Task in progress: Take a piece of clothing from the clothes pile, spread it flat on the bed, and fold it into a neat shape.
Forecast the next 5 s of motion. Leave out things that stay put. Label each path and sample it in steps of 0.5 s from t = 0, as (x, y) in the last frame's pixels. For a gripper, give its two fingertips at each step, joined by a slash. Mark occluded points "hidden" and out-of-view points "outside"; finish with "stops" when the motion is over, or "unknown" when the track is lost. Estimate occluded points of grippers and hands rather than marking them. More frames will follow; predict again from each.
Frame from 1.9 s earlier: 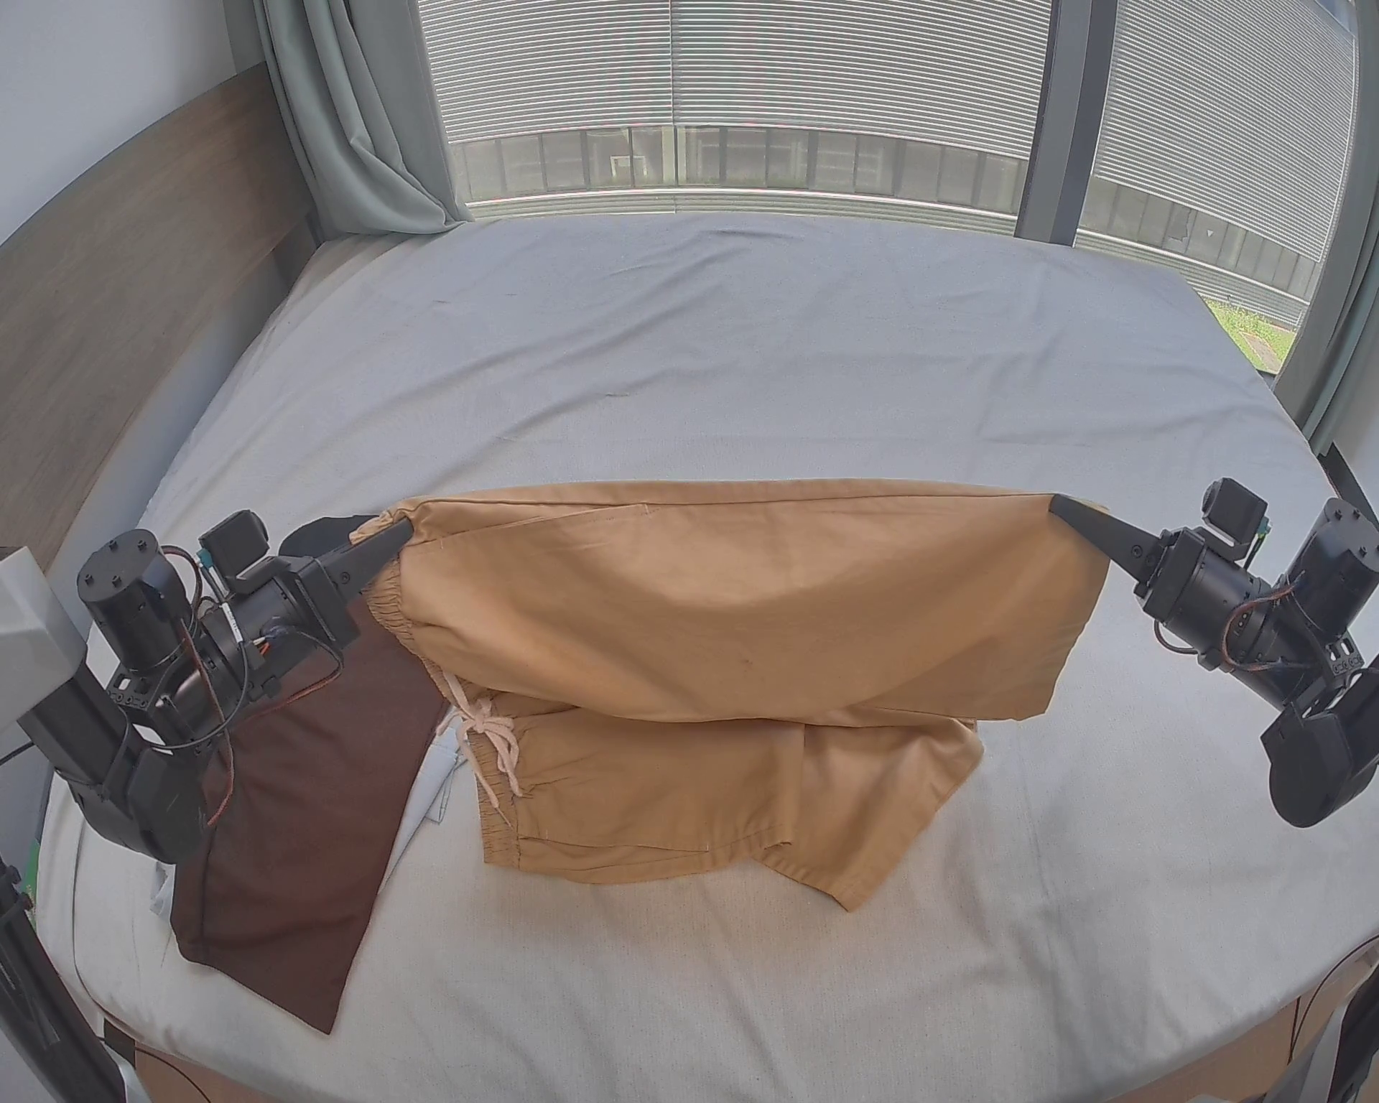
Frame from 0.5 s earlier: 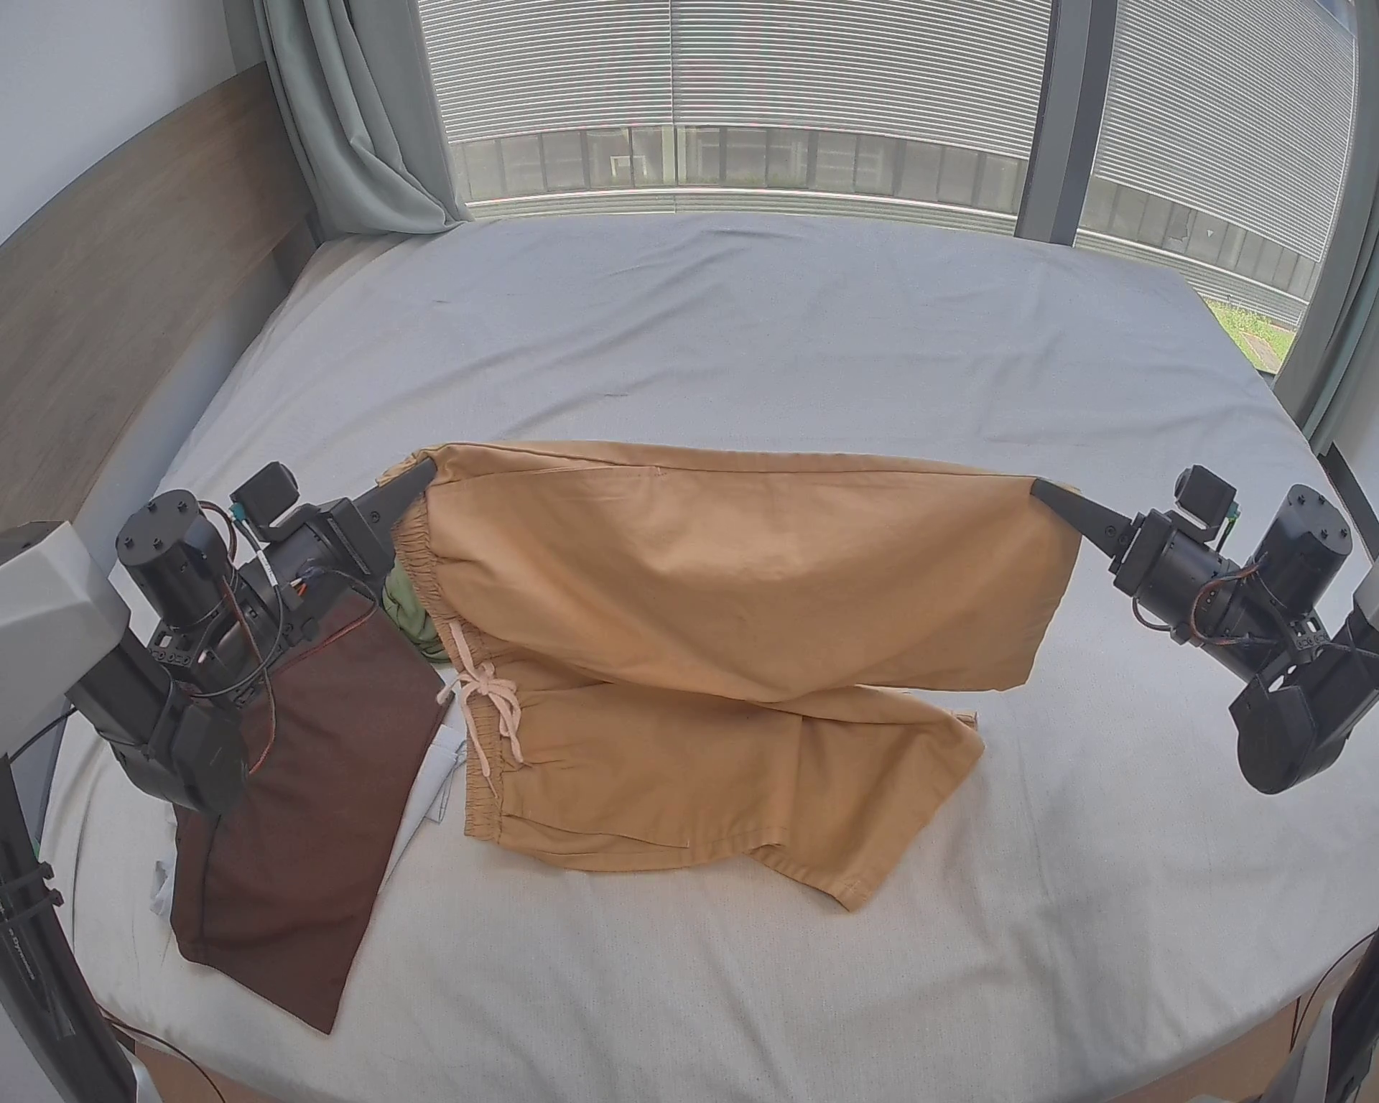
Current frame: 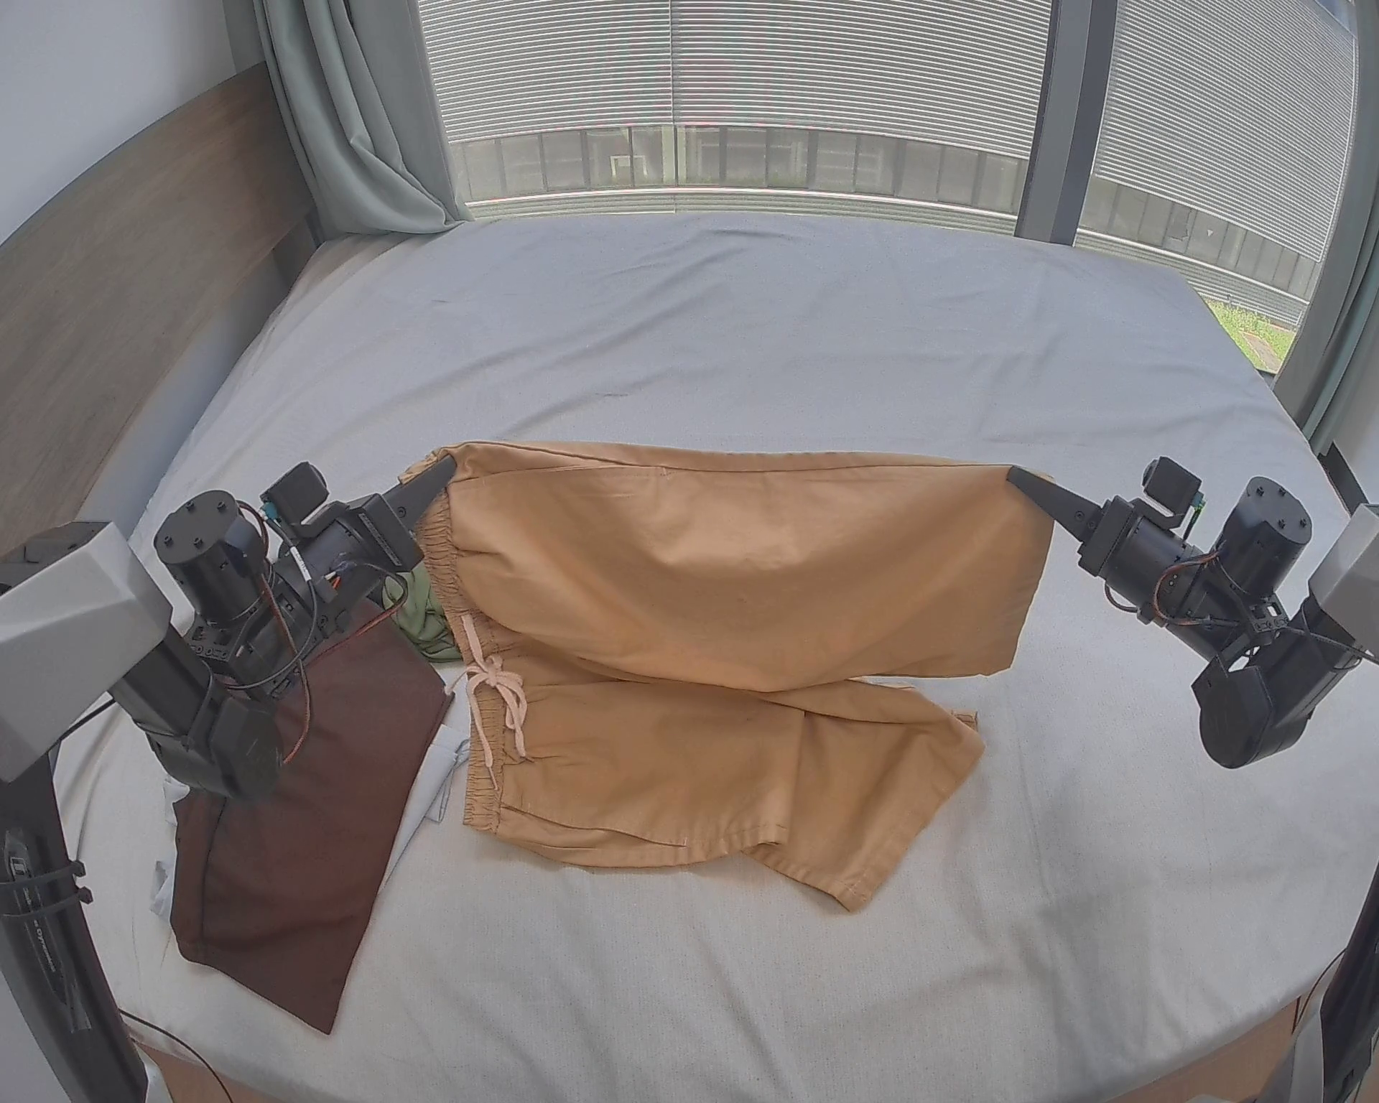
tan drawstring shorts: (720, 648) (721, 648) (722, 649) (721, 650) (720, 649) (719, 648) (715, 653) (707, 672) stops
robot's left gripper: (448, 468)/(451, 467) (473, 457)/(476, 456) (479, 464)/(482, 463) (483, 472)/(486, 470) (480, 466)/(483, 464) (484, 468)/(486, 466) (473, 477)/(486, 467) (467, 518)/(510, 481) (458, 573)/(504, 533) (422, 602)/(468, 567) (416, 633)/(457, 617)
robot's right gripper: (1013, 470)/(1014, 471) (996, 459)/(998, 459) (981, 446)/(982, 446) (973, 454)/(974, 454) (955, 439)/(956, 440) (937, 430)/(938, 431) (929, 426)/(944, 434) (918, 473)/(950, 490) (897, 514)/(932, 526) (895, 527)/(931, 536) (915, 576)/(952, 579)

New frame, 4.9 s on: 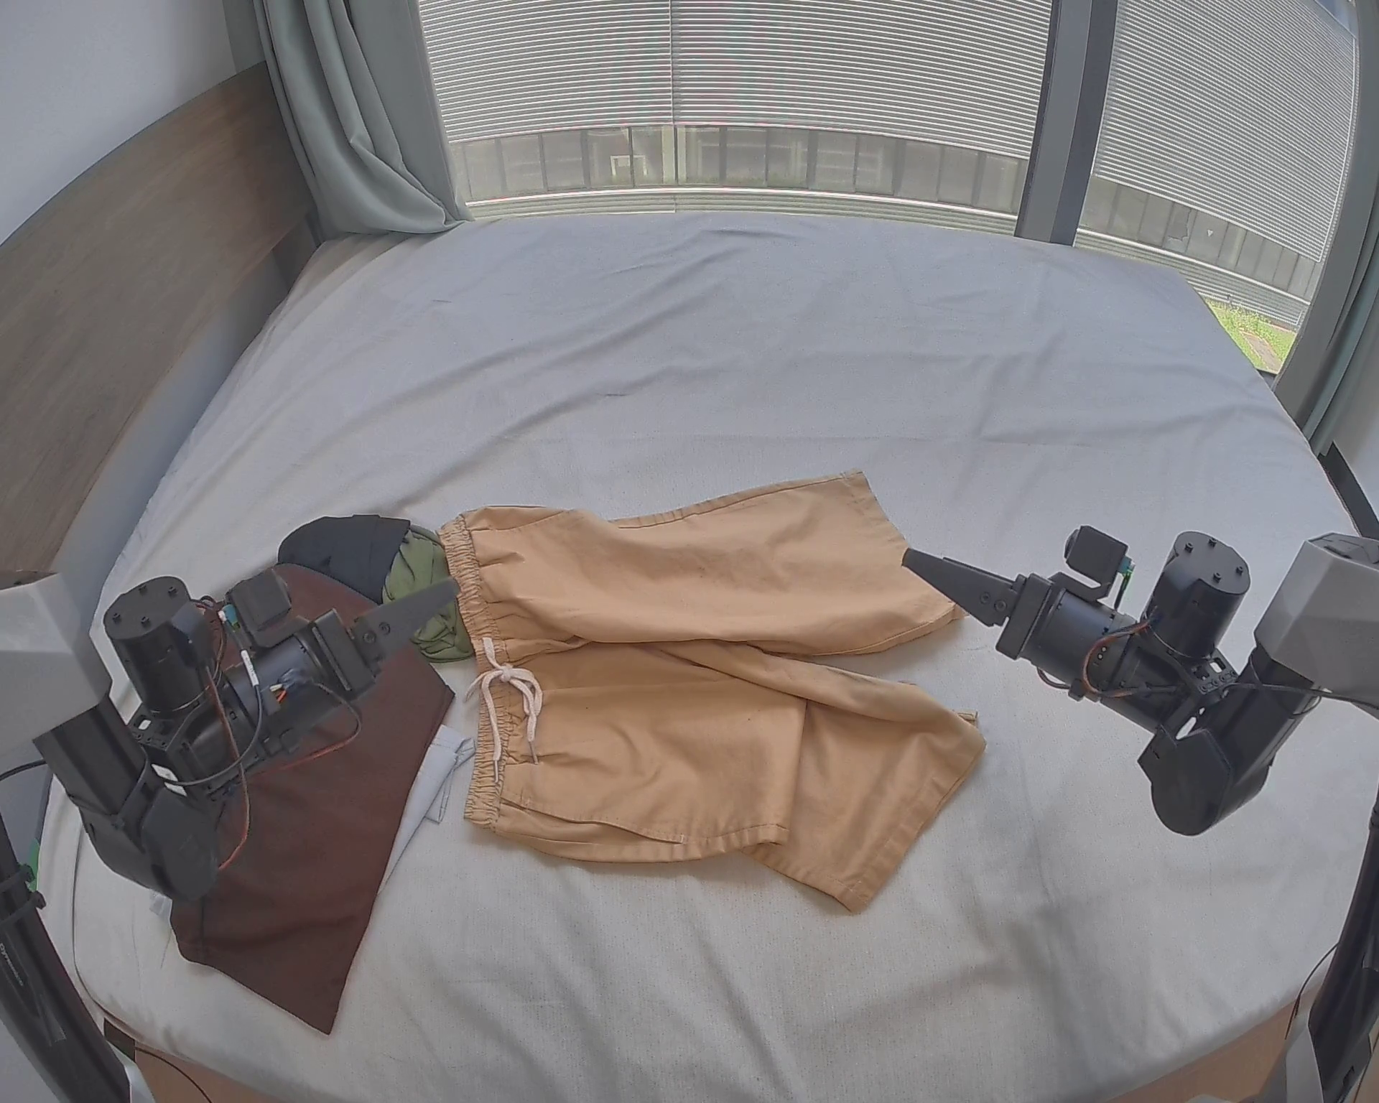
robot's left gripper: (411, 616)/(456, 592) (411, 678)/(451, 699) (422, 723)/(470, 766) (431, 749)/(483, 794) (438, 758)/(489, 802) (438, 761)/(489, 806) (439, 762)/(490, 807) (440, 763)/(491, 809) (443, 769)/(495, 816) stops
robot's right gripper: (910, 555)/(946, 561) (925, 635)/(965, 627) (930, 652)/(971, 642) (928, 677)/(970, 670) (932, 706)/(976, 706) (939, 728)/(983, 734) (939, 733)/(981, 748) (921, 698)/(957, 728) (936, 666)/(972, 698) (961, 685)/(962, 687) (967, 691)/(983, 705)

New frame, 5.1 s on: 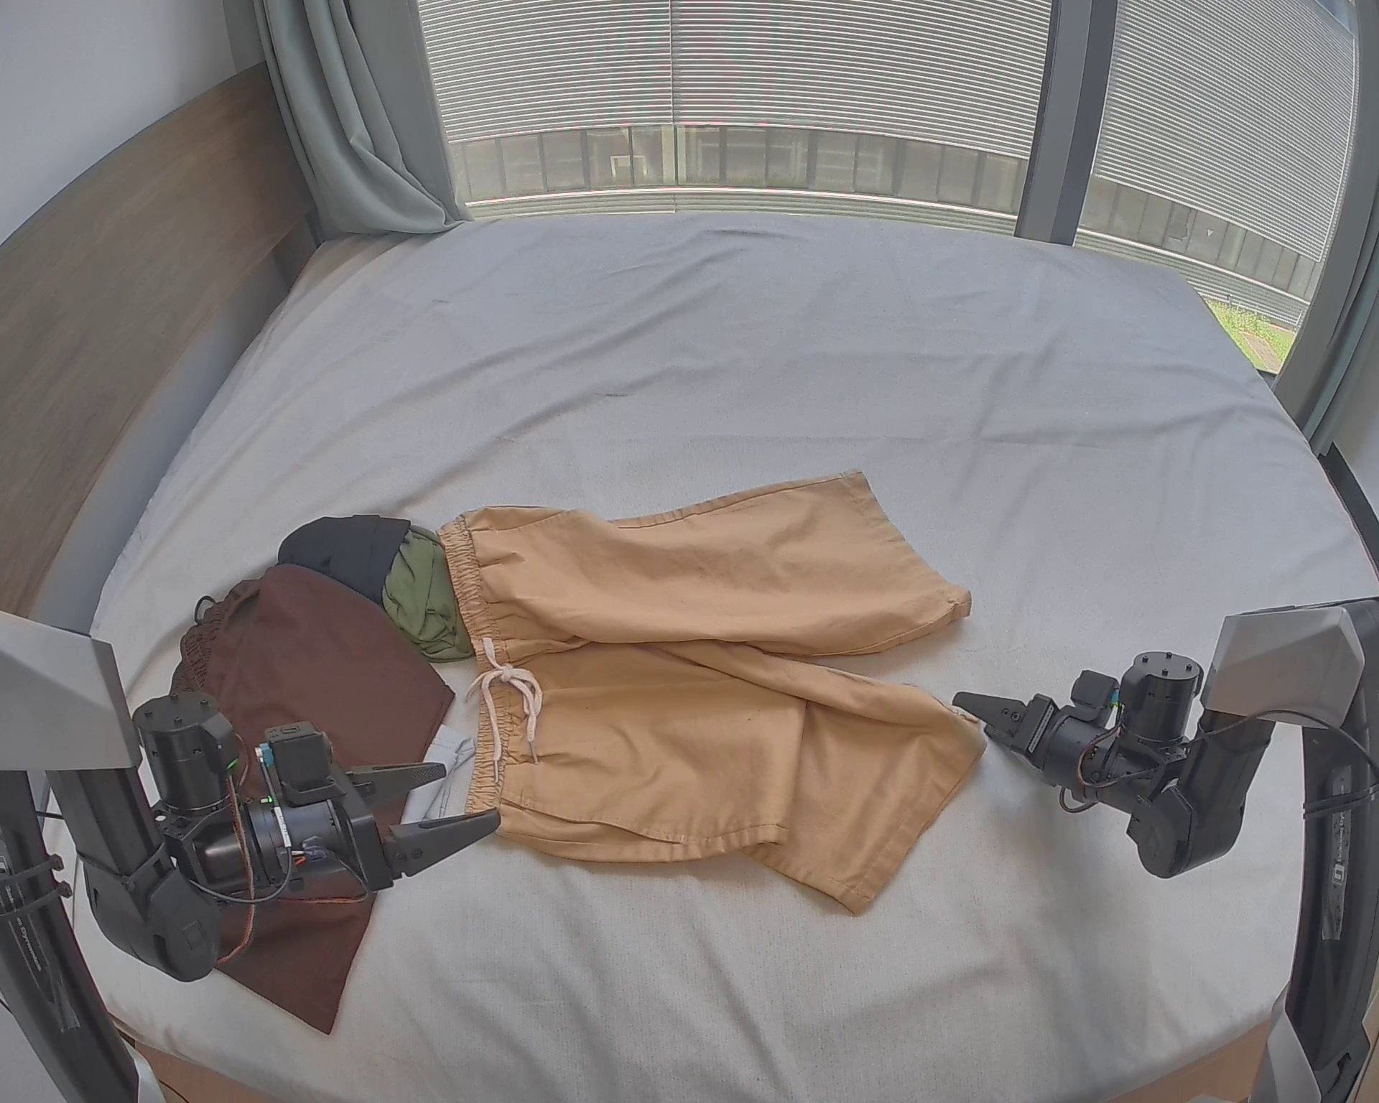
robot's right gripper: (958, 696)/(988, 725) (940, 699)/(971, 746) (959, 697)/(961, 700) (973, 651)/(974, 653) (965, 642)/(969, 648) (944, 694)/(988, 715) (921, 785)/(973, 789) (902, 828)/(954, 825) (881, 860)/(926, 862) (891, 842)/(933, 844) (915, 812)/(955, 816)

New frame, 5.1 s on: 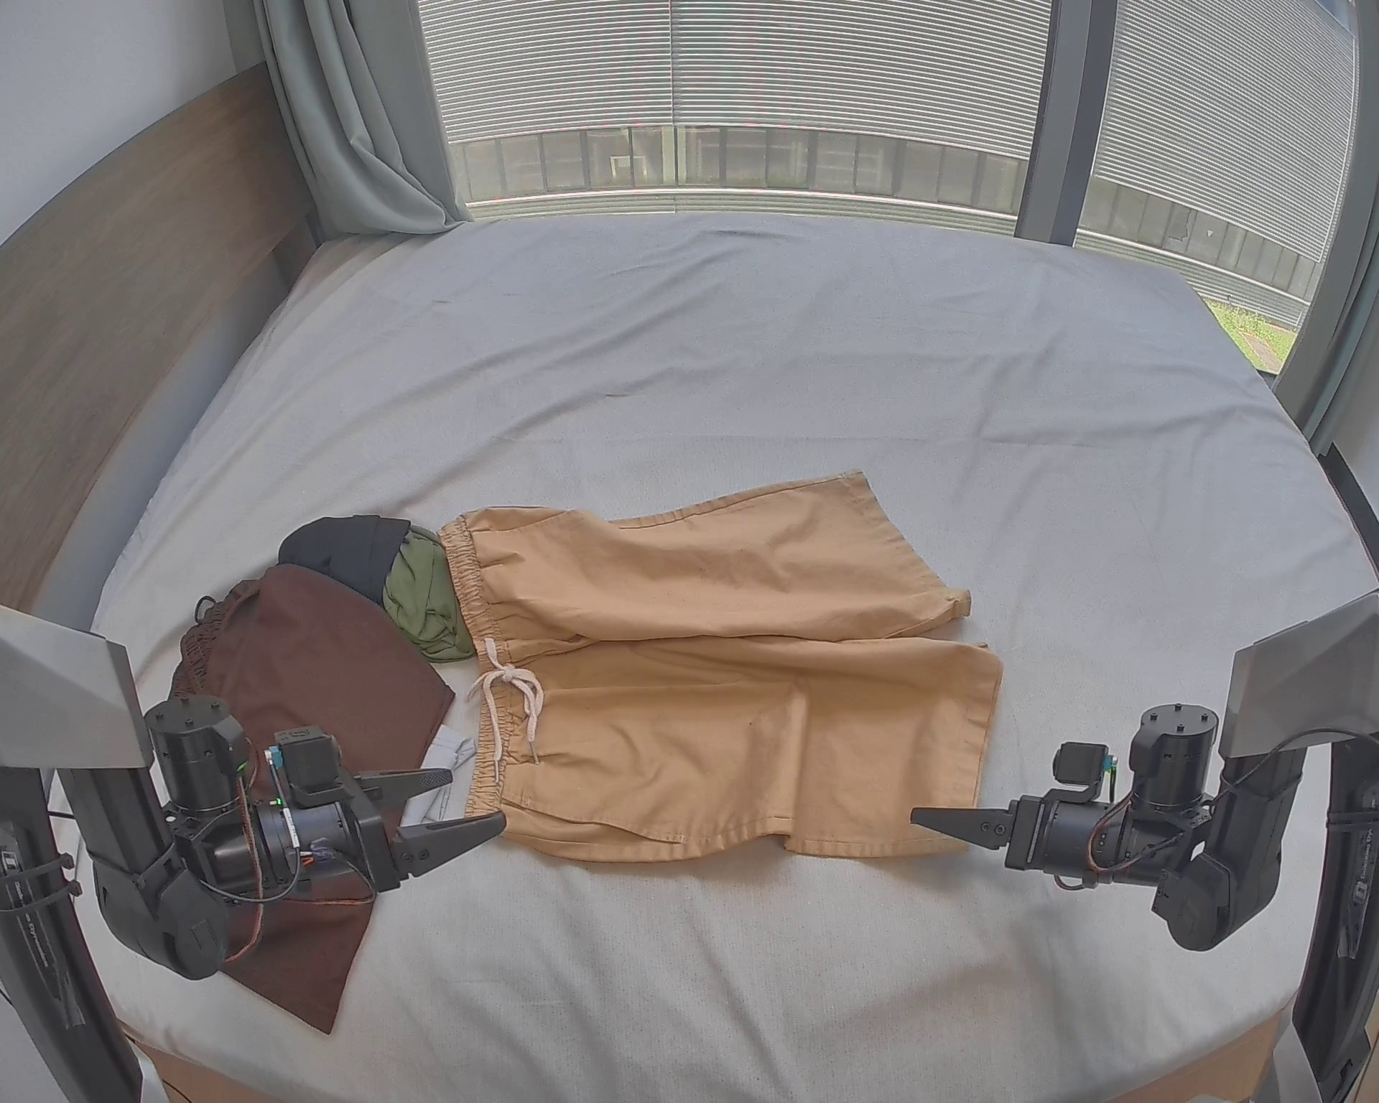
tan drawstring shorts: (722, 674) (722, 674) (722, 674) (722, 674) (722, 674) (722, 674) (722, 674) (723, 676) (725, 690) (721, 716) (719, 728)
robot's left gripper: (451, 777)/(502, 822) (457, 786)/(508, 799) (456, 793)/(511, 789) (473, 807)/(525, 789) (483, 805)/(526, 790) (503, 799)/(508, 797) (504, 799)/(508, 797) (504, 801)/(508, 800) (490, 825)/(494, 824) (458, 867)/(462, 867) (452, 893)/(457, 893)
robot's right gripper: (915, 811)/(955, 815) (914, 811)/(954, 815) (914, 812)/(954, 815) (913, 812)/(953, 815) (912, 814)/(953, 817) (910, 824)/(952, 824) (916, 829)/(950, 828) (938, 831)/(940, 831) (969, 852)/(972, 852) (973, 879)/(975, 879) (981, 904)/(984, 903)

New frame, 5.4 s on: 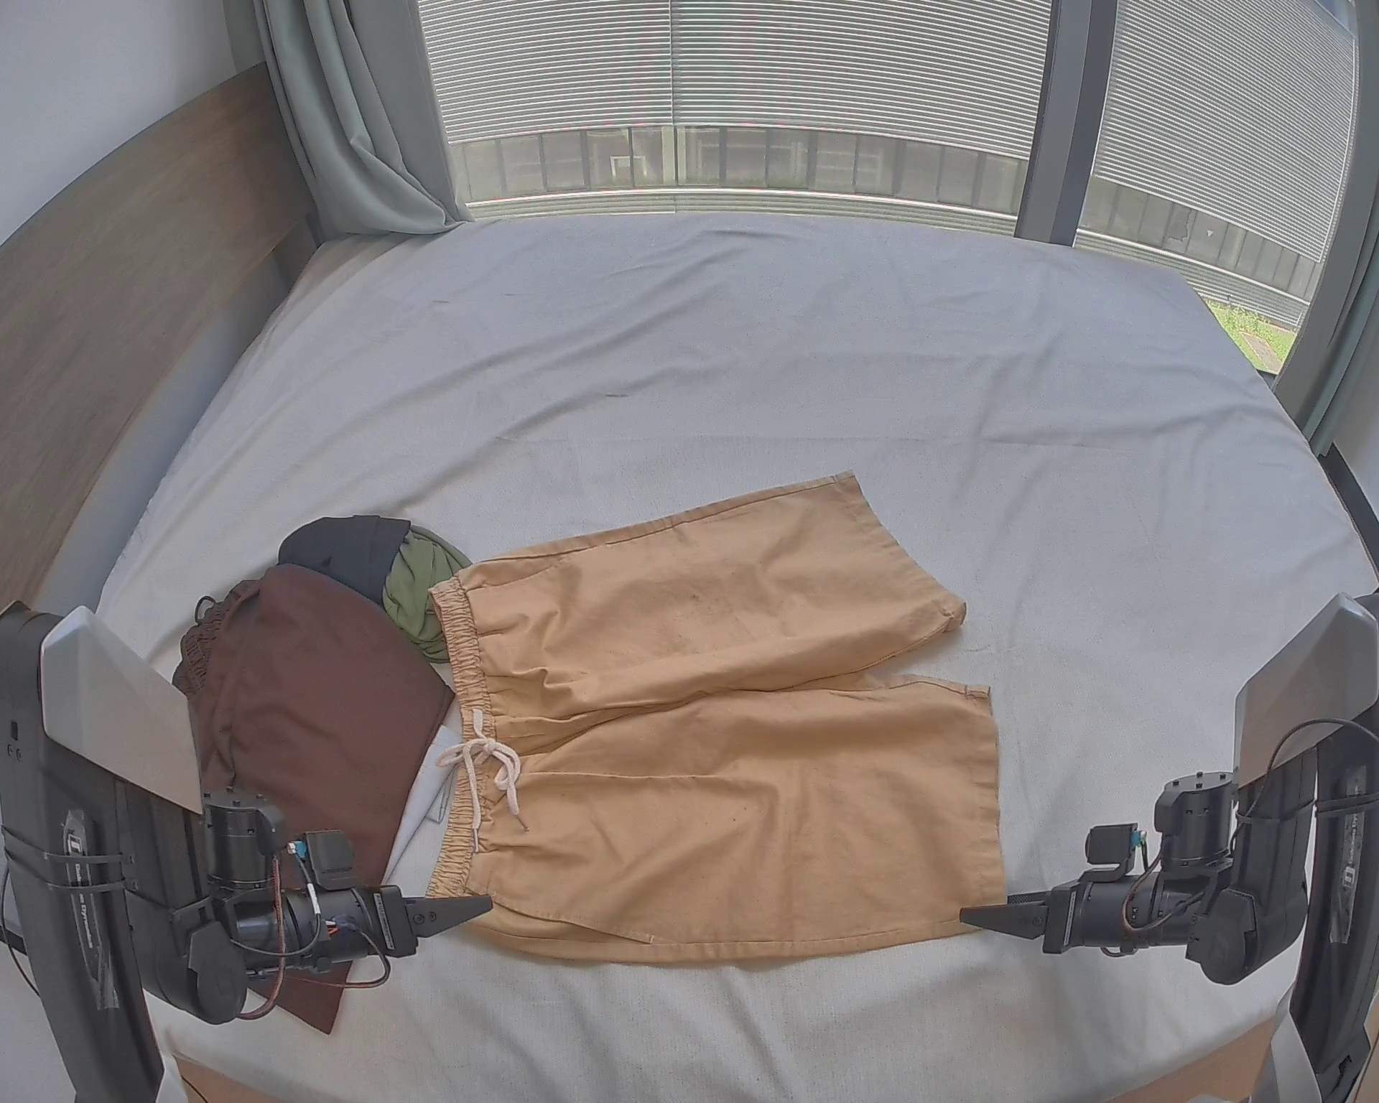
tan drawstring shorts: (717, 735) (717, 735) (717, 735) (717, 735) (717, 735) (717, 743) (716, 765) (715, 763) (712, 747) (709, 729) (706, 715)
robot's left gripper: (438, 905)/(488, 906) (439, 902)/(498, 902) (462, 888)/(474, 888) (467, 893)/(472, 893) (471, 895)/(475, 895) (470, 914)/(474, 914) (449, 949)/(454, 950) (456, 931)/(460, 932) (471, 863)/(475, 863) (466, 795)/(470, 794) (464, 787)/(467, 786)
robot's right gripper: (964, 911)/(1003, 900) (959, 914)/(1008, 897) (959, 908)/(1007, 892) (955, 911)/(1002, 894) (973, 906)/(976, 905) (981, 914)/(984, 913) (994, 939)/(996, 937) (994, 905)/(997, 903) (996, 868)/(999, 866) (993, 829)/(996, 828) (989, 793)/(992, 792)

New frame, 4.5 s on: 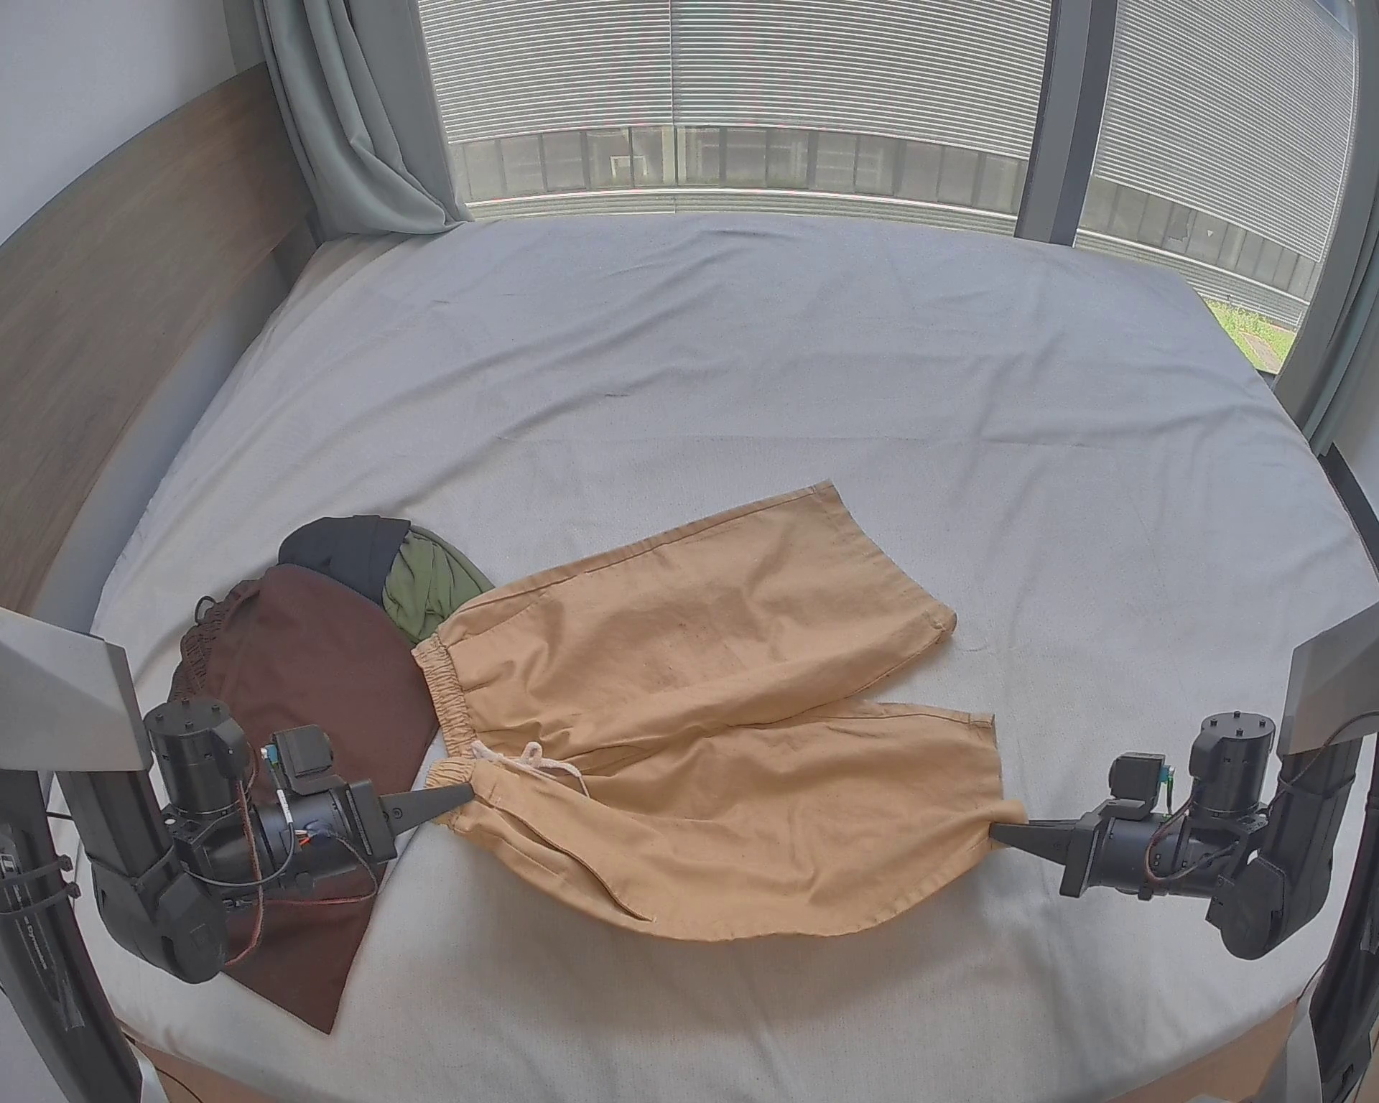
tan drawstring shorts: (709, 728) (706, 714) (704, 699) (702, 677) (705, 660) (707, 651) (709, 640) (702, 636) (695, 637) (689, 638) (682, 640)
robot's left gripper: (466, 794)/(470, 794) (463, 788)/(467, 787) (463, 785)/(467, 784) (459, 772)/(463, 771) (453, 746)/(456, 744) (445, 725)/(448, 723) (432, 696)/(435, 693) (427, 683)/(430, 679) (432, 676)/(435, 673) (426, 682)/(443, 665) (405, 680)/(446, 633)
robot's right gripper: (993, 825)/(996, 824) (989, 791)/(992, 790) (992, 728)/(994, 727) (994, 647)/(996, 646) (981, 567)/(983, 567) (960, 518)/(962, 519) (930, 472)/(933, 473) (899, 465)/(901, 467) (884, 475)/(887, 476) (877, 475)/(886, 479) (844, 466)/(891, 486)

